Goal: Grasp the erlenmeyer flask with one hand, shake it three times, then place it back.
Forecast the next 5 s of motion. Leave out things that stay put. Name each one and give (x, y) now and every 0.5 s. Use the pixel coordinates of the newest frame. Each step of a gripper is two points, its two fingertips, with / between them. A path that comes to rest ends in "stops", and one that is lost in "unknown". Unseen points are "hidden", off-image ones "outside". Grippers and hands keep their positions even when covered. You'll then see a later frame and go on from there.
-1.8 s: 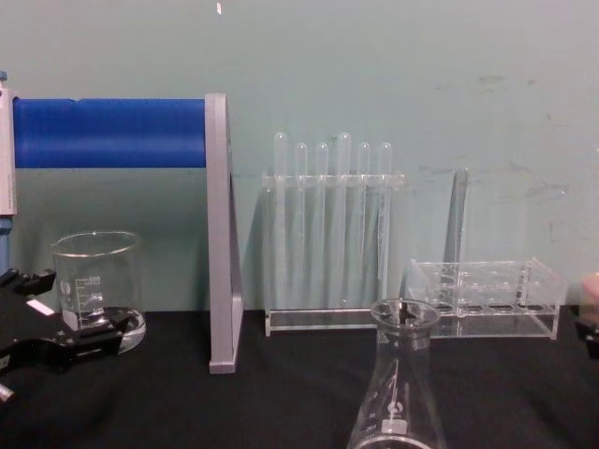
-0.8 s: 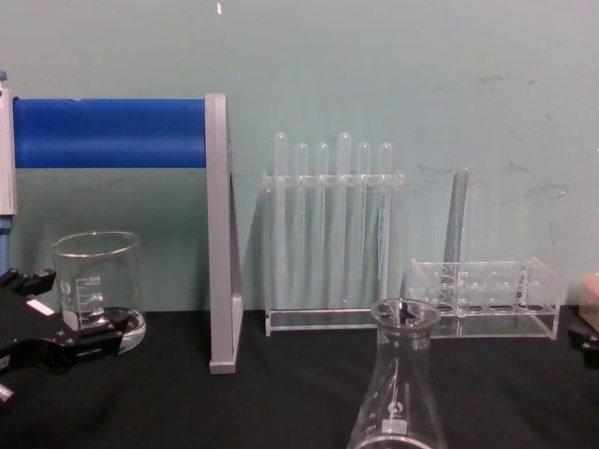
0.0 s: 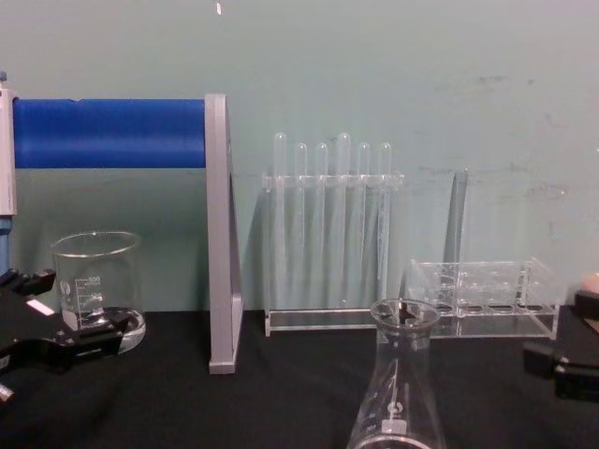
glass erlenmeyer flask: (399, 408) (399, 408) (399, 408) (399, 408) (399, 408) (399, 408) (399, 408) (399, 408) (399, 408) (425, 338) (454, 281)
robot's right gripper: (530, 352)/(581, 300) (481, 364)/(521, 314) (425, 369)/(459, 322) (389, 368)/(423, 322) (372, 368)/(408, 322) (372, 368)/(407, 321) (372, 368)/(408, 321) (376, 357)/(400, 327) (381, 352)/(397, 331) (397, 285)/(416, 271) (447, 205)/(477, 198)

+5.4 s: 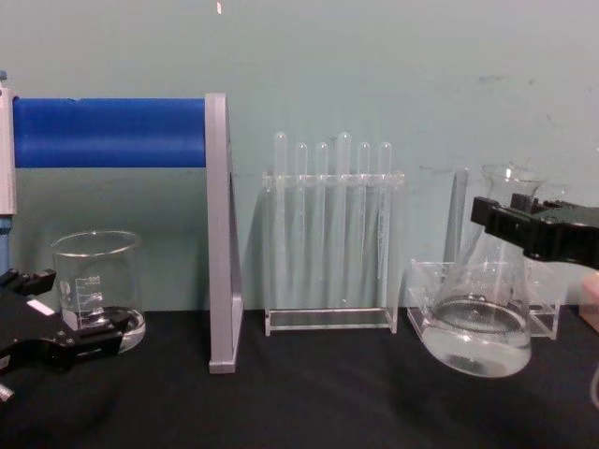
glass erlenmeyer flask: (488, 278) (403, 288) (311, 317) (428, 283) (597, 264) (567, 264) (494, 264) (422, 264) (541, 260) (577, 262) (442, 280)
robot's right gripper: (482, 206)/(514, 202) (395, 215)/(426, 207) (294, 239)/(324, 226) (406, 213)/(437, 203) (597, 193)/outside (561, 194)/(595, 187) (381, 206)/(411, 195) (359, 200)/(389, 190) (533, 190)/(567, 184) (589, 192)/outside (432, 210)/(463, 201)

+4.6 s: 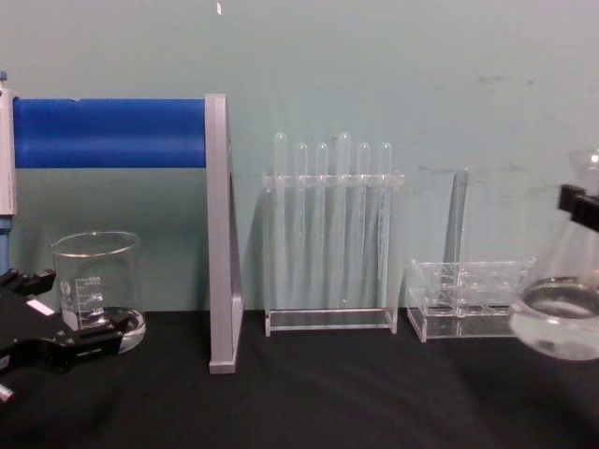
glass erlenmeyer flask: (578, 262) (408, 285) (356, 287) (493, 274) (587, 267) (500, 277) (394, 288) (379, 294) (386, 320) (387, 353) (380, 374)
robot's right gripper: (574, 194)/outside (394, 215)/(425, 205) (317, 219)/(348, 208) (480, 197)/(512, 190) outside (492, 206)/(525, 199) (360, 218)/(390, 208) (366, 220)/(395, 210) (369, 248)/(395, 235) (368, 281)/(393, 267) (362, 305)/(386, 290)

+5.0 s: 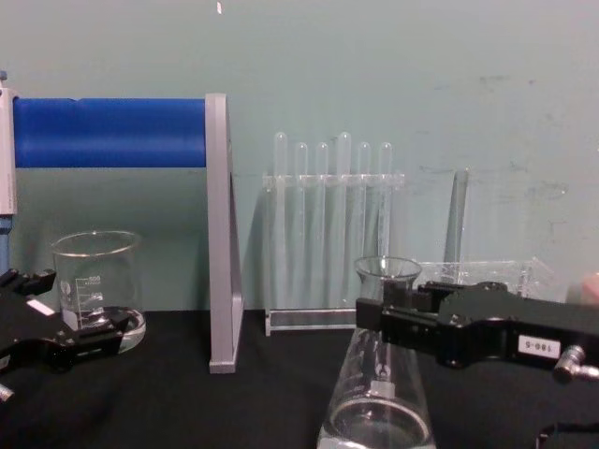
glass erlenmeyer flask: (380, 374) (370, 386) (369, 393) (368, 400) (367, 403) (367, 403) (369, 404) stops
robot's right gripper: (362, 305)/(386, 290) (351, 321)/(374, 305) (349, 327)/(371, 310) (347, 340)/(369, 322) (346, 347)/(367, 328) (347, 346)/(368, 327) (343, 350)/(371, 325) (335, 360)/(382, 318) (335, 360)/(382, 318) (338, 363)/(385, 319) (377, 392)/(423, 340)

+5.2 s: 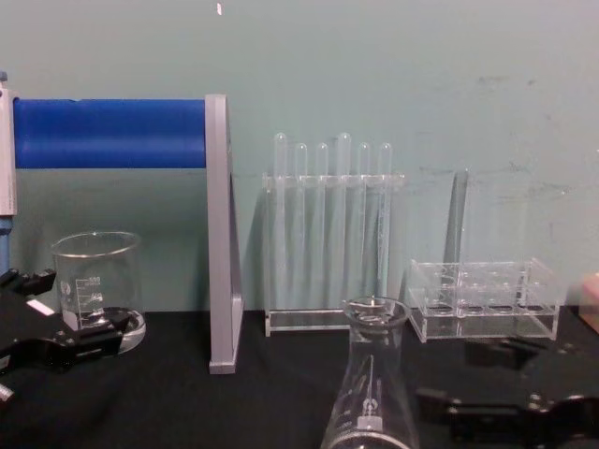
robot's right gripper: (416, 398)/(464, 346) (475, 347)/(537, 317) (469, 273)/(540, 255) (452, 305)/(521, 287) (450, 331)/(519, 312) stops

